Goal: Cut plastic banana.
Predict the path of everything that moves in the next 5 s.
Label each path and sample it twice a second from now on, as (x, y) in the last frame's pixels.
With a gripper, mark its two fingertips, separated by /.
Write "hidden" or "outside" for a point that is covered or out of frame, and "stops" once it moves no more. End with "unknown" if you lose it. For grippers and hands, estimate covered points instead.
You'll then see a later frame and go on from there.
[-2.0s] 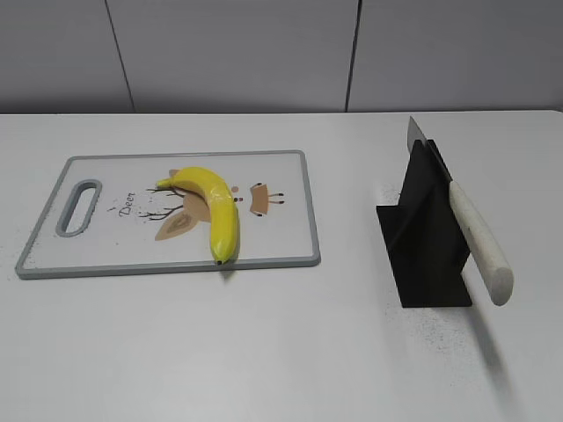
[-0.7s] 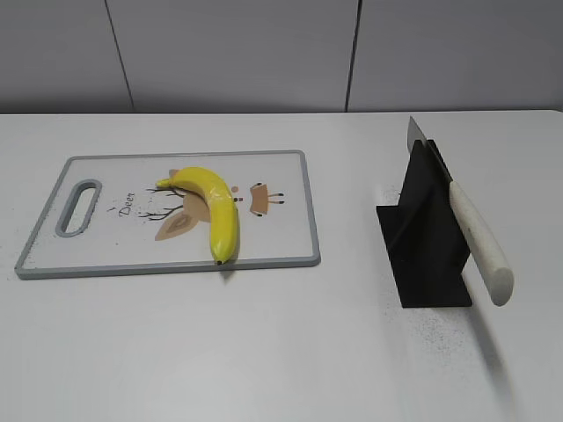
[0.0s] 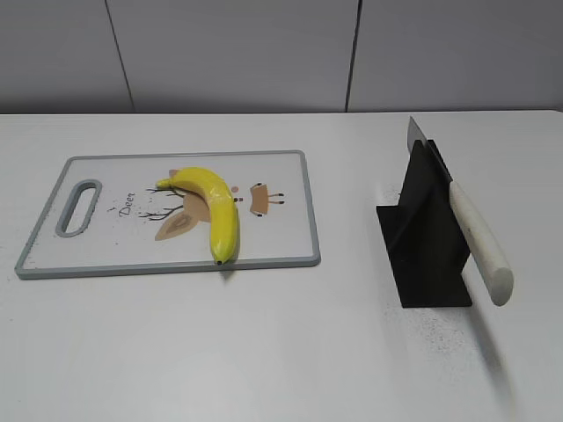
white-handled kitchen knife: (462, 209) (462, 209) (462, 209) (462, 209) (462, 209) (465, 204) (468, 198) (478, 168) (468, 95) (402, 78) (314, 100)
robot's right gripper: outside outside outside outside (471, 273)/(540, 260) (441, 288)/(496, 283) (460, 281)/(483, 280) (478, 242)/(502, 242) (487, 147)/(511, 146) (441, 120)/(455, 108) (370, 127)/(372, 113)

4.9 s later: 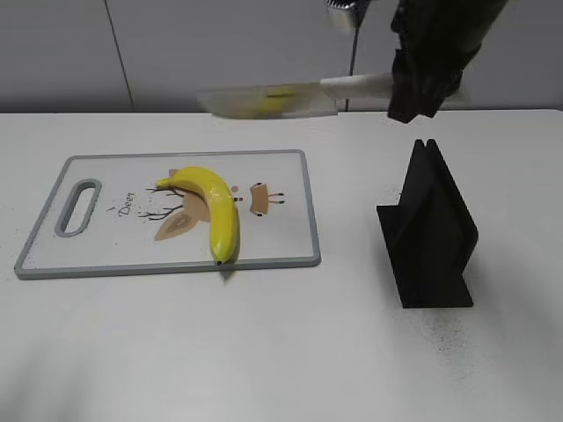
white-handled kitchen knife: (331, 95) (262, 114) (222, 117) (229, 122) (235, 128) (244, 159) (247, 176) (242, 138) (247, 116) (274, 99) (322, 65)
robot's left gripper: outside (1, 58)/(20, 111) (107, 83)/(110, 125) (145, 104)/(146, 133) (147, 129)/(147, 129) (176, 199)/(176, 200) (182, 209)/(182, 209) (170, 161)/(170, 161) (170, 117)/(171, 140) (135, 38)/(165, 74) (16, 84)/(66, 102)
robot's right gripper: (391, 123)/(396, 109) (331, 126)/(331, 112) (300, 129)/(299, 117) (308, 117)/(308, 105) (302, 128)/(302, 116) (311, 189)/(311, 179) (315, 201)/(315, 191) (315, 152)/(314, 141) (316, 137)/(316, 126) (317, 112)/(321, 102) (327, 59)/(338, 53)

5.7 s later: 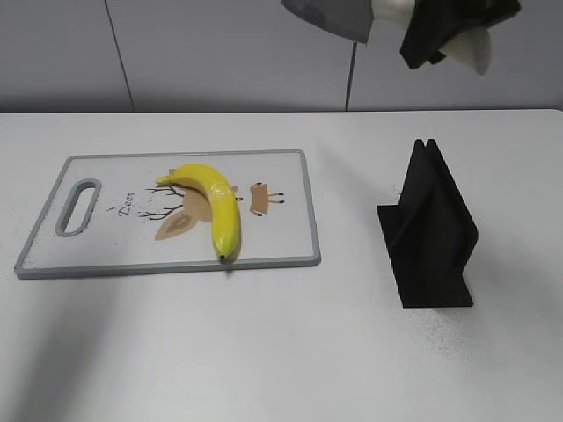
white-handled kitchen knife: (387, 19) (456, 74) (500, 130) (523, 173) (512, 183) (498, 192) (489, 183) (485, 178) (478, 198) (475, 207) (468, 213)
robot's left gripper: outside/(1, 132) outside outside stops
robot's right gripper: (399, 59)/(416, 57) (480, 137)/(501, 136) (543, 230)/outside outside outside (501, 277)/(523, 279) (490, 264)/(512, 266) (487, 250)/(509, 252) (484, 267)/(506, 268) (477, 284)/(522, 286) (470, 217)/(536, 216)

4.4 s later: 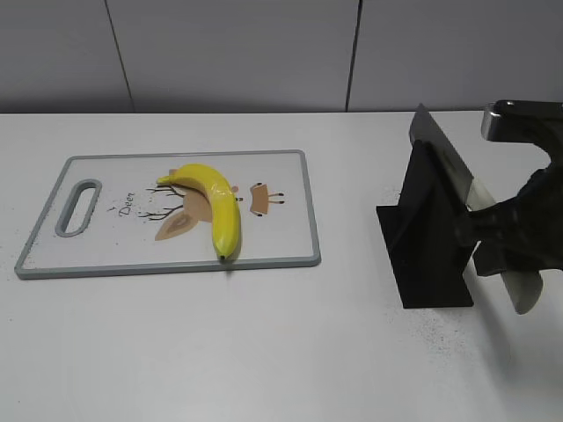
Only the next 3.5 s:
white-handled kitchen knife: (477, 206) (470, 212) (464, 216) stops
robot's right gripper: (484, 279)/(510, 281) (464, 246)/(530, 250) (552, 187)/outside outside outside stops

